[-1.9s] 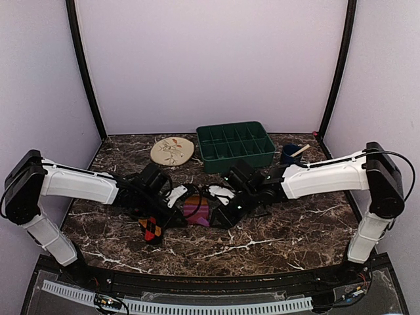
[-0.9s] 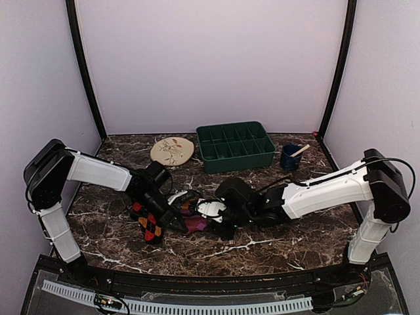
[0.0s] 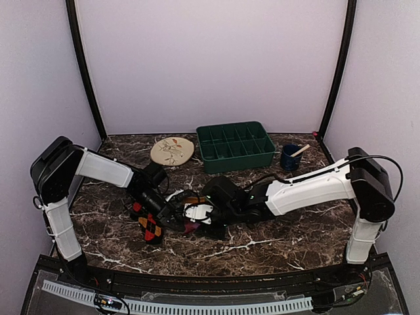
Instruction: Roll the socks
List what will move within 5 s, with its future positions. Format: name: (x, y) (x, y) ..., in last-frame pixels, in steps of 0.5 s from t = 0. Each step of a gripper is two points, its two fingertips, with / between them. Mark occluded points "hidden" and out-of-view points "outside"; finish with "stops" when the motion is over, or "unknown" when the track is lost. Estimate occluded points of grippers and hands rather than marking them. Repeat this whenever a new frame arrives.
pink, purple and orange striped sock: (193, 216) (193, 215) (193, 215) (195, 219) (197, 231) (198, 235) stops
robot's left gripper: (183, 230)/(184, 230) (183, 230)/(183, 230) (182, 229)/(183, 229) (178, 224)/(181, 224) (175, 221)/(179, 222) (172, 216)/(175, 217) (176, 214)/(179, 215) (183, 228)/(185, 230) (184, 234)/(188, 237) (184, 243)/(189, 247) (187, 245)/(188, 246)
robot's right gripper: (195, 234)/(198, 221) (198, 234)/(199, 227) (199, 229)/(199, 229) (200, 234)/(200, 233) (203, 247)/(204, 246) (201, 243)/(201, 243) (201, 247)/(201, 247) stops

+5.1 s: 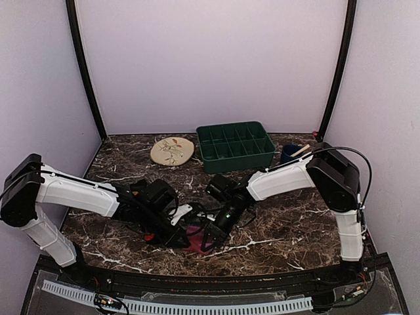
pink, purple and orange striped sock: (198, 238) (198, 238) (194, 231) (192, 229) (190, 227) (189, 227) stops
robot's left gripper: (188, 246)/(189, 246) (190, 249)/(191, 249) (184, 245)/(184, 245) (188, 241)/(188, 241) (181, 236)/(181, 236) (178, 234)/(178, 234) (179, 237)/(179, 237) (181, 237)/(181, 236) (181, 237)/(181, 237) (180, 237)/(181, 236) (175, 235)/(180, 233)
robot's right gripper: (203, 249)/(203, 249) (206, 248)/(208, 247) (209, 242)/(212, 241) (218, 236)/(221, 234) (213, 237)/(217, 230) (202, 243)/(205, 230) (194, 251)/(194, 234) (191, 250)/(190, 233) (194, 247)/(193, 233) (193, 242)/(193, 234) (190, 238)/(190, 236)

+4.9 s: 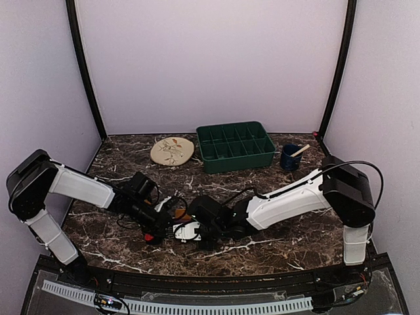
pink, purple and orange striped sock: (186, 225) (186, 227) (199, 240) (202, 241) (205, 242) (206, 243) (207, 244) (210, 247) (213, 247) (214, 246) (211, 242)
robot's left gripper: (177, 237)/(180, 235) (171, 223)/(178, 222) (171, 222)/(177, 221) (178, 230)/(182, 231) (182, 240)/(186, 243) (189, 240)/(194, 249) (197, 245)/(201, 256) (202, 245)/(205, 257) (207, 252)/(208, 256) (210, 254)/(210, 255) (209, 250)/(210, 251)
robot's right gripper: (190, 238)/(190, 236) (190, 239)/(190, 238) (205, 250)/(205, 249) (207, 251)/(207, 251) (208, 253)/(208, 252) (208, 254)/(208, 253) (209, 253)/(210, 252) (211, 254)/(211, 254) (213, 255)/(213, 254) (215, 255)/(217, 253) (217, 254)/(220, 250)

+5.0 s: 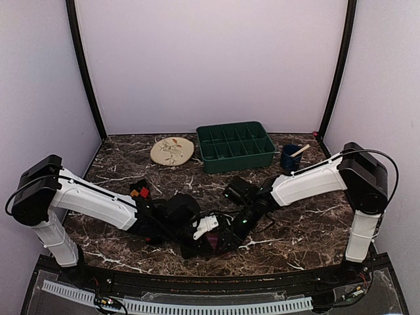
robot's left gripper: (209, 249)/(209, 250) (206, 249)/(206, 250) (203, 249)/(203, 250) (205, 251)/(205, 251) (206, 250)/(206, 250) (206, 250)/(206, 250) (205, 249)/(205, 249) (205, 248)/(205, 248) (204, 241)/(205, 242) (198, 223)/(200, 224) (188, 220)/(192, 222)
robot's right gripper: (217, 254)/(220, 250) (220, 248)/(224, 244) (227, 240)/(232, 235) (227, 240)/(233, 231) (218, 261)/(222, 246) (215, 261)/(217, 246) (213, 262)/(214, 247) (213, 259)/(213, 251) (212, 251)/(212, 248) (212, 250)/(212, 247) (213, 248)/(214, 246)

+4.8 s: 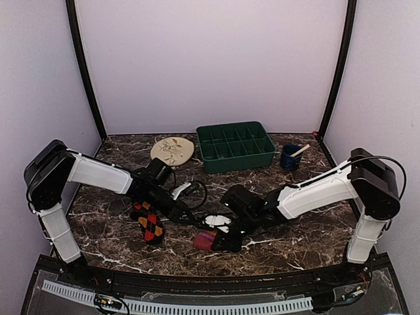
pink, purple and orange striped sock: (207, 240) (210, 238) (211, 238) (212, 239) (214, 241) (216, 243) (218, 245) (222, 245) stops
robot's left gripper: (192, 221)/(195, 223) (191, 220)/(195, 225) (196, 230)/(198, 239) (203, 238)/(203, 249) (207, 240)/(206, 251) (209, 249)/(208, 253) (210, 252)/(210, 254) (214, 253)/(214, 254) (217, 254)/(217, 255) stops
robot's right gripper: (213, 248)/(214, 247) (215, 248)/(216, 246) (216, 248)/(216, 247) (217, 250)/(217, 249) (218, 251)/(218, 250) (219, 253)/(219, 252) (221, 254)/(223, 251) (233, 247)/(237, 243) (242, 235)/(249, 231) (239, 246)/(247, 237) (229, 259)/(235, 247)

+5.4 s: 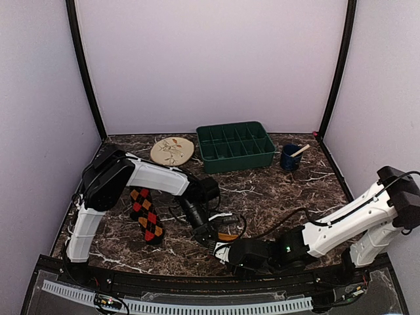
pink, purple and orange striped sock: (224, 246) (224, 246) (222, 244) (220, 243) (218, 242) (216, 241) (217, 240) (220, 241) (221, 243) (222, 246) (223, 247)
robot's left gripper: (218, 253)/(218, 253) (218, 253)/(218, 253) (217, 251)/(217, 252) (215, 243)/(215, 247) (207, 233)/(210, 239) (201, 221)/(205, 228) (188, 214)/(195, 223) (197, 221)/(201, 232) (205, 230)/(206, 246) (211, 239)/(210, 256) (215, 240)/(213, 255)
robot's right gripper: (226, 264)/(231, 250) (227, 262)/(229, 252) (225, 257)/(226, 252) (222, 254)/(224, 250) (220, 252)/(222, 249) (221, 251)/(222, 248) (222, 249)/(223, 246) (223, 249)/(224, 247) (224, 252)/(224, 251) stops

